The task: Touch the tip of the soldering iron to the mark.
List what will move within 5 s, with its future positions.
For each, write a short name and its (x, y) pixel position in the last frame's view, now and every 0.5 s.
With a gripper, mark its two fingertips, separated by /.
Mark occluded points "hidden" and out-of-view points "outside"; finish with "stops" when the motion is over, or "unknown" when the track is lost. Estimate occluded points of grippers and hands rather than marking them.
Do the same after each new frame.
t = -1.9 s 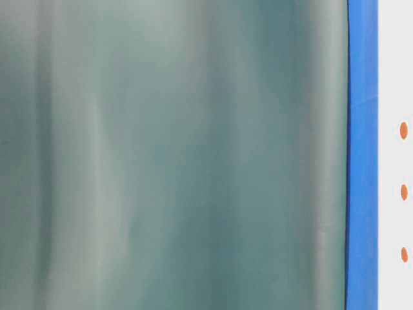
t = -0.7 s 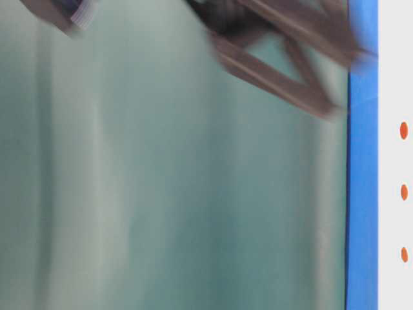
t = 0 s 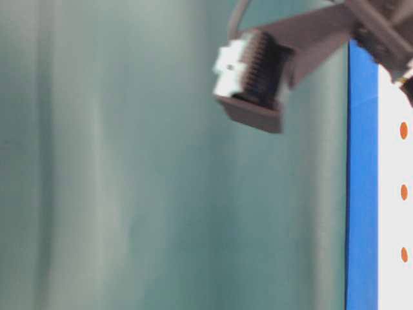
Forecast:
red soldering iron: hidden hidden hidden (373, 165) (349, 164) (288, 161) (291, 148) (294, 134) (296, 124) (296, 124) (319, 130)
black robot gripper: outside outside outside (406, 132)/(394, 141) (376, 136)/(366, 143) (306, 148)/(300, 153) (307, 135)/(301, 139) (308, 121)/(302, 125) (309, 110)/(303, 114) (309, 110)/(304, 115) (333, 114)/(328, 120)

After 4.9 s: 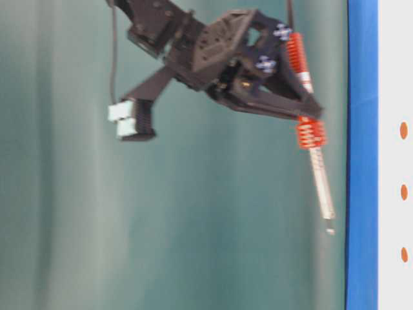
red soldering iron: (310, 127) (351, 142) (374, 147) (381, 145) (383, 145) (383, 145) (383, 144) (327, 143) (286, 140) (286, 107) (287, 74)
black robot gripper: (323, 111)/(318, 116) (366, 126)/(361, 131) (389, 130)/(384, 135) (396, 129)/(391, 134) (398, 129)/(393, 134) (398, 129)/(393, 134) (398, 127)/(393, 133) (341, 127)/(336, 132) (299, 125)/(294, 130) (300, 91)/(295, 96) (301, 58)/(296, 63)

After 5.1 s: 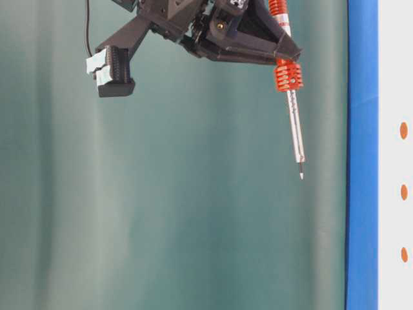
red soldering iron: (287, 69) (286, 71) (306, 75) (366, 87) (371, 86) (376, 85) (378, 85) (378, 85) (378, 85) (376, 82) (269, 80)
black robot gripper: (301, 52)/(296, 58) (300, 54)/(295, 60) (319, 58)/(314, 63) (379, 68)/(374, 74) (384, 67)/(379, 73) (389, 66)/(384, 72) (391, 66)/(386, 72) (391, 66)/(386, 72) (391, 66)/(386, 72) (390, 63)/(385, 69) (282, 63)/(277, 68)

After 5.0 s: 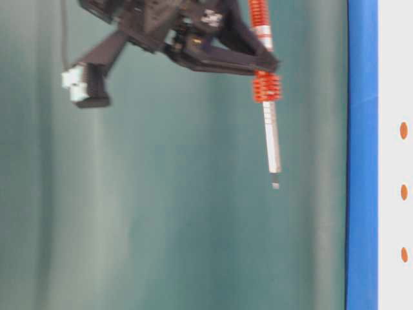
red soldering iron: (266, 80) (248, 77) (249, 24) (251, 7) (257, 3) (304, 10) (357, 19) (373, 24) (378, 24) stops
black robot gripper: (279, 63)/(274, 68) (261, 60)/(256, 65) (262, 10)/(257, 13) outside outside outside (370, 2)/(364, 6) (385, 5)/(380, 10) (392, 5)/(387, 10) stops

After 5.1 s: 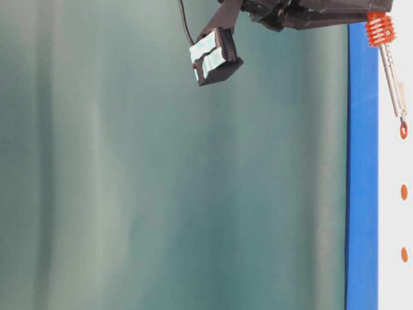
red soldering iron: (378, 24) (354, 22) (271, 23) (272, 16) (293, 0) (339, 11) (341, 52) hidden hidden hidden hidden
black robot gripper: (392, 5)/(387, 10) (367, 3)/(362, 8) (287, 5)/(281, 10) (286, 2)/(280, 7) outside outside (378, 11)/(365, 18) outside outside outside outside

